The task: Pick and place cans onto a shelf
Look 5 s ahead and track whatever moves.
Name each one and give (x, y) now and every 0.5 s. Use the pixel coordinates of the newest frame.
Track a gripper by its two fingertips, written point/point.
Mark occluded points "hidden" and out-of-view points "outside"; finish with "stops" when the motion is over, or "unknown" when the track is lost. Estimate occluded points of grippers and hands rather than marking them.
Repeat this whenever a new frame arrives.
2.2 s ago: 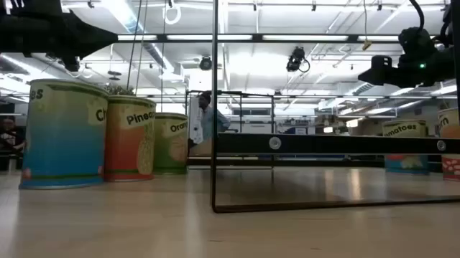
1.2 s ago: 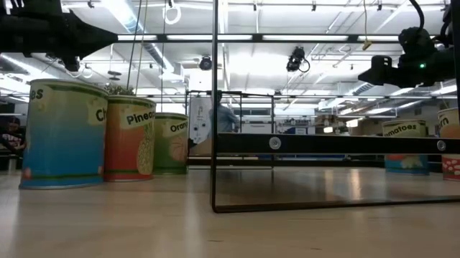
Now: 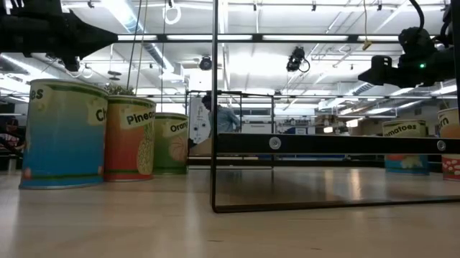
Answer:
green oranges can: hidden hidden hidden hidden hidden hidden hidden hidden hidden (400, 149) (392, 143)
blue tomatoes can: (405, 147) (405, 147) (405, 147) (405, 147) (405, 147) (405, 147) (405, 147) (405, 147) (411, 147) (421, 147) (423, 147)
robot's left gripper: (117, 39)/(117, 37) (118, 45)/(118, 43) (115, 27)/(115, 25) outside outside outside outside stops
robot's right gripper: (359, 77)/(379, 79) (359, 78)/(379, 79) (359, 70)/(378, 81) (346, 43)/(351, 59) (328, 53)/(334, 67) (322, 91)/(332, 95) (351, 106)/(360, 104) (365, 117)/(385, 117) (380, 128)/(400, 127) (408, 147)/(426, 144) (400, 148)/(412, 146)

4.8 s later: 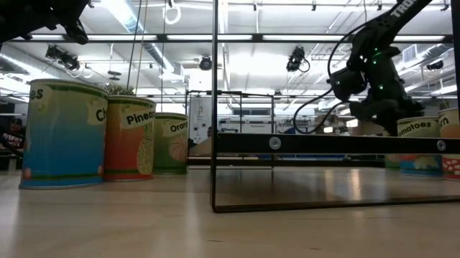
green oranges can: (400, 149) (381, 135) (363, 120) (345, 106) (344, 92) (330, 80) (304, 77) (290, 86) (287, 106) (289, 114) (286, 115)
robot's right gripper: (403, 148)/(416, 146) (393, 146)/(403, 145) (359, 121)/(365, 121) (350, 106)/(354, 108) (356, 97)/(359, 103) (338, 73)/(335, 81) (320, 75)/(311, 81) (302, 85)/(283, 88) (309, 113)/(283, 112) (311, 115)/(282, 110) (308, 101)/(284, 92)

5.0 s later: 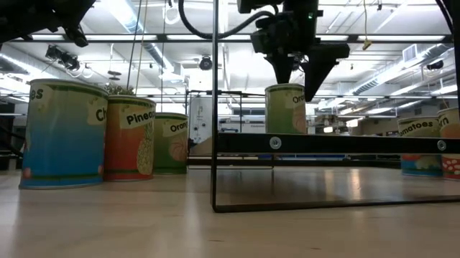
green oranges can: (286, 115) (286, 115) (286, 115) (273, 118) (267, 119) (267, 119) (264, 122) stops
robot's left gripper: outside outside outside outside outside outside outside outside (109, 10)/(107, 8) (127, 19)/(124, 12) (170, 46)/(173, 40)
robot's right gripper: (308, 101)/(284, 92) (315, 89)/(296, 80) (315, 80)/(304, 76) (297, 99)/(292, 88) (290, 87)/(289, 81) (273, 92)/(272, 76) (266, 100)/(269, 84) (268, 80)/(269, 68) (289, 67)/(286, 65) (294, 57)/(289, 59) (308, 46)/(302, 49)

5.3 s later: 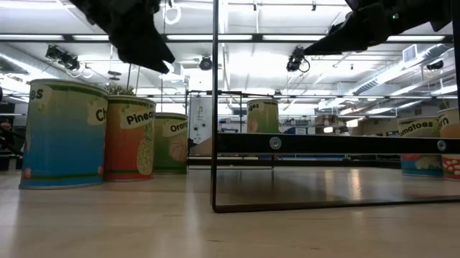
green oranges can: (167, 143) (167, 143) (167, 143) (168, 140) (168, 137) (173, 133) (193, 127) (213, 122) (217, 121) (215, 122) (213, 124)
robot's left gripper: (170, 72)/(176, 60) (173, 106)/(176, 98) (157, 115)/(152, 110) (160, 132)/(153, 132) (170, 132)/(166, 132) (166, 119)/(168, 114) (186, 97)/(198, 86) (205, 114)/(221, 109) (206, 114)/(225, 111) (210, 91)/(224, 98) (208, 86)/(220, 97)
robot's right gripper: (310, 50)/(304, 52) (307, 49)/(300, 52) (305, 46)/(300, 49) (306, 41)/(299, 47) (306, 41)/(299, 47) (306, 44)/(299, 49) (305, 48)/(300, 51) stops

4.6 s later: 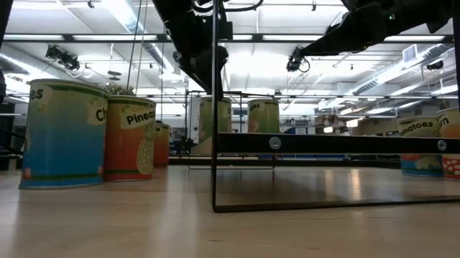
blue tomatoes can: (423, 147) (423, 147) (423, 147) (423, 147) (423, 147) (423, 147) (423, 147) (419, 145) (410, 141) (358, 108) (305, 104)
robot's left gripper: (210, 90)/(223, 98) (209, 84)/(221, 94) (201, 72)/(211, 81) (196, 73)/(207, 81) (196, 78)/(206, 83) (193, 85)/(198, 91) (187, 100)/(183, 110) (186, 104)/(180, 111) (186, 104)/(180, 111) (175, 47)/(172, 34) (175, 45)/(171, 33)
robot's right gripper: (306, 50)/(300, 52) (307, 54)/(300, 56) (292, 102)/(293, 88) (274, 107)/(279, 93) (273, 104)/(278, 90) (325, 97)/(318, 96) (391, 120)/(384, 121) (408, 125)/(403, 126) (425, 137)/(418, 135) (355, 90)/(350, 95) (302, 86)/(288, 89)

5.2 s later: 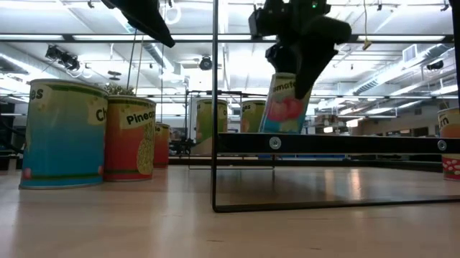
blue tomatoes can: (286, 107) (290, 115) (290, 115) (284, 117) (278, 119) (274, 120) stops
robot's left gripper: (175, 45)/(170, 34) (174, 46)/(170, 34) (174, 46)/(169, 35) (175, 45)/(171, 33) (175, 45)/(171, 33) (160, 61)/(155, 50) (146, 96)/(156, 96) (125, 105)/(135, 103) (57, 122)/(58, 121) (89, 136)/(99, 136) (88, 138)/(97, 139)
robot's right gripper: (298, 98)/(281, 98) (294, 91)/(279, 90) (298, 82)/(280, 76) (290, 98)/(274, 78) (274, 99)/(263, 80) (290, 61)/(279, 50) (327, 58)/(313, 57) (335, 72)/(321, 69) (332, 74)/(317, 71) (327, 70)/(313, 66) (326, 69)/(312, 65)

